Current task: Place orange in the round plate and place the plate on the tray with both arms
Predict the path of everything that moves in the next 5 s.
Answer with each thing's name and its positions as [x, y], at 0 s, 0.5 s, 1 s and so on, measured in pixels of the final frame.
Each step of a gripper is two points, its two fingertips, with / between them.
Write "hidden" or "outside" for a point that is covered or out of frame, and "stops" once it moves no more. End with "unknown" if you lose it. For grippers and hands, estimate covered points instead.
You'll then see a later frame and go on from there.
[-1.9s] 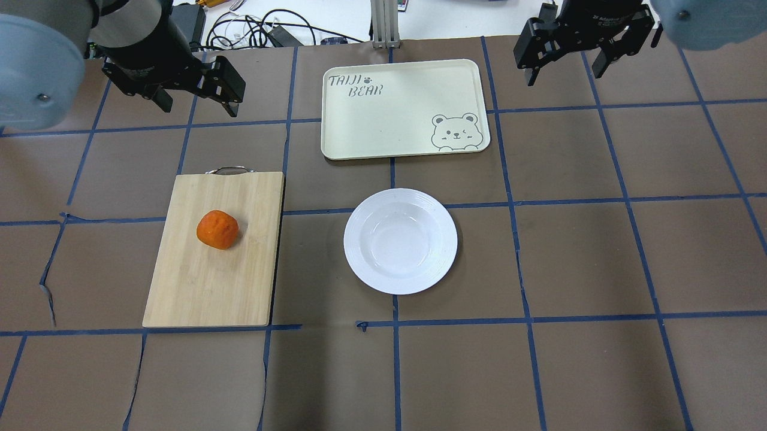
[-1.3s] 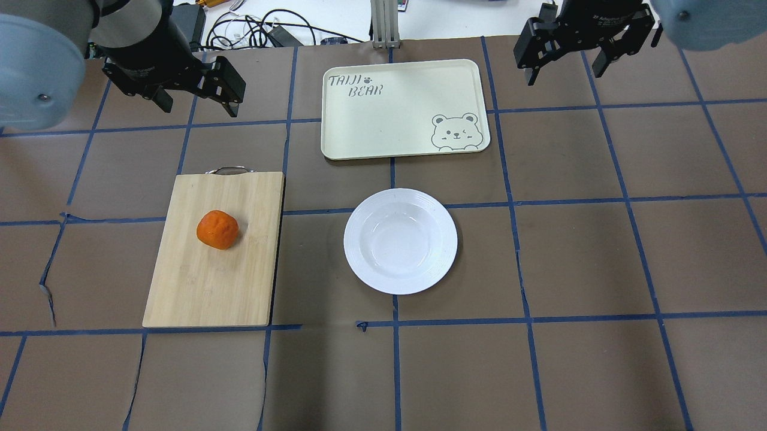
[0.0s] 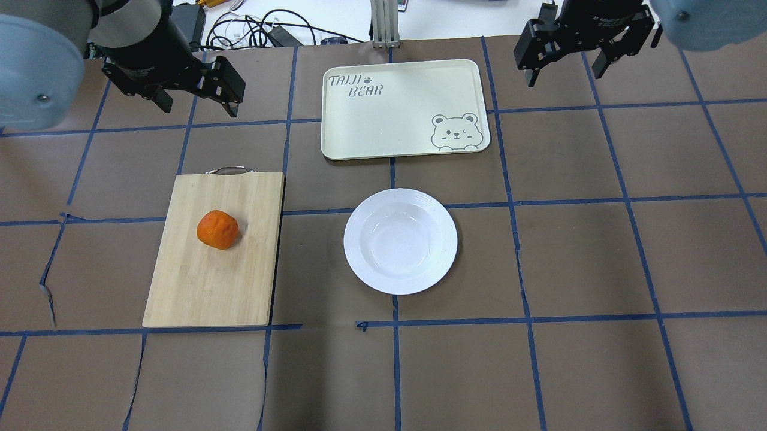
orange: [218, 230] [218, 230] [218, 230] [218, 230] [218, 230] [218, 230] [221, 230] [272, 222] [334, 226] [382, 237] [392, 238]
robot's left gripper: [170, 108]/[231, 112] [170, 114]/[232, 116] [167, 126]/[229, 124] [162, 183]/[217, 180] [196, 213]/[239, 216] [196, 215]/[237, 223] [203, 226]/[236, 233] [246, 214]/[279, 215] [340, 235]/[375, 228] [374, 241]/[407, 231] [360, 223]/[403, 210]
robot's right gripper: [531, 81]/[593, 74] [532, 81]/[593, 74] [532, 81]/[593, 74] [531, 81]/[593, 74] [534, 82]/[595, 73] [543, 80]/[602, 66] [532, 80]/[591, 74] [529, 81]/[589, 84] [534, 80]/[596, 82] [535, 92]/[597, 94] [519, 106]/[577, 111]

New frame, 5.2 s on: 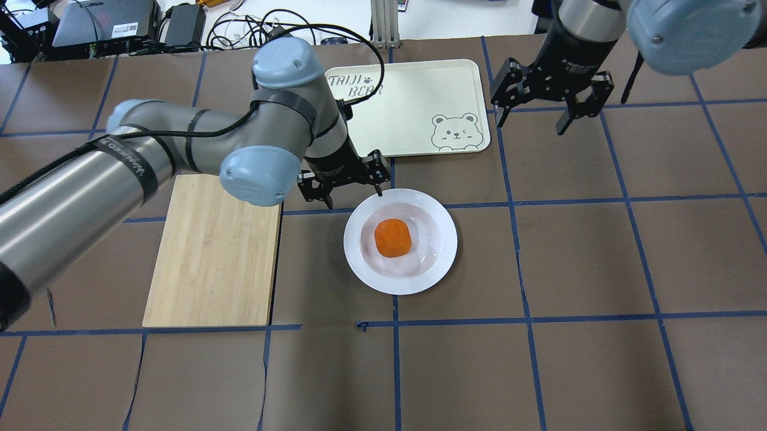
orange: [392, 238] [392, 238] [392, 238] [392, 238] [388, 237] [385, 221] [388, 186] [391, 145] [394, 104] [384, 95] [381, 96]
round white plate: [400, 241] [400, 241] [400, 241] [400, 241] [397, 241] [396, 224] [399, 187] [401, 146] [404, 105] [402, 97] [400, 99]
robot's left gripper: [334, 205]/[379, 193] [248, 176]/[298, 168] [197, 140]/[257, 134] [183, 137]/[245, 132] [177, 133]/[239, 128] [175, 138]/[238, 132] stops
robot's right gripper: [502, 122]/[557, 130] [453, 167]/[496, 179] [434, 212]/[471, 224] [421, 228]/[455, 242] [420, 239]/[442, 248] [429, 243]/[432, 244] [433, 196]/[435, 197] [437, 128]/[439, 130] [435, 99]/[437, 101] [432, 96]/[447, 107] [473, 70]/[507, 83]

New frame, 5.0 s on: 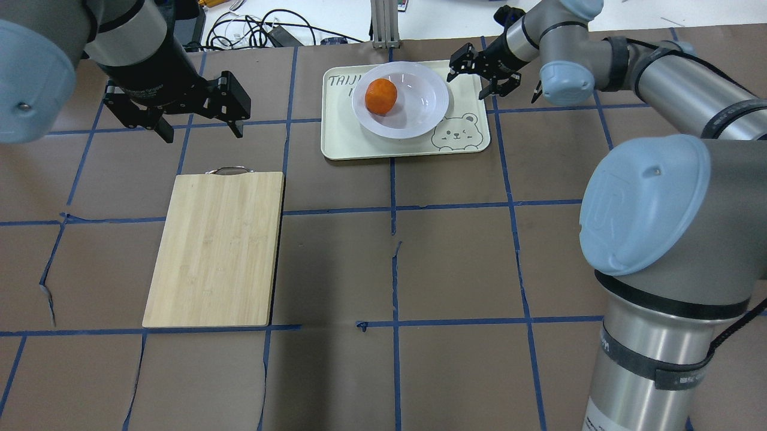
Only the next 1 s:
robot's right gripper: [468, 71]/[500, 86] [522, 56]/[567, 56] [537, 74]/[598, 64]

